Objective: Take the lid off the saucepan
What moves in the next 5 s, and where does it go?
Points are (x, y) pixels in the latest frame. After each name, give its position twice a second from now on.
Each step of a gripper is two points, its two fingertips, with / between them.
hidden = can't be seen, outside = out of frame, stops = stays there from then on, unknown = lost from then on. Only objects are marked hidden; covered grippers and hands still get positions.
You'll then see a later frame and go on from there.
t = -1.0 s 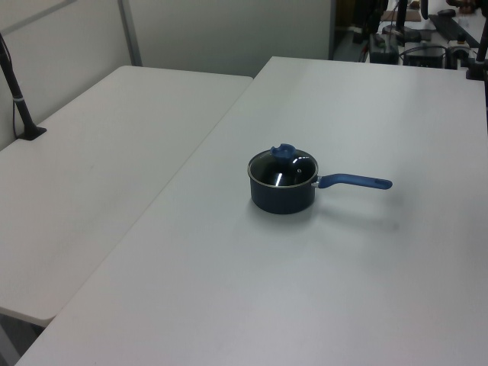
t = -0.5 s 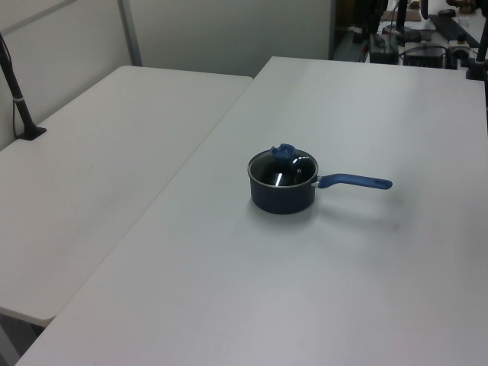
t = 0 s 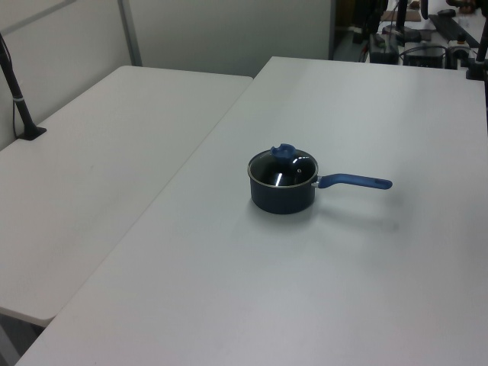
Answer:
glass lid with blue knob: (283, 166) (283, 166) (283, 166) (283, 166) (283, 166) (284, 163) (309, 132) (373, 113) (391, 131) (388, 144) (387, 148)
gripper: (372, 33)/(357, 44) (357, 56)/(340, 67) (318, 105)/(295, 118) (302, 129)/(274, 140) (298, 146)/(271, 158) (292, 150)/(273, 158) (310, 111)/(293, 120) (379, 98)/(373, 109) (390, 119)/(389, 130) (388, 129)/(385, 143) (383, 58)/(373, 69)

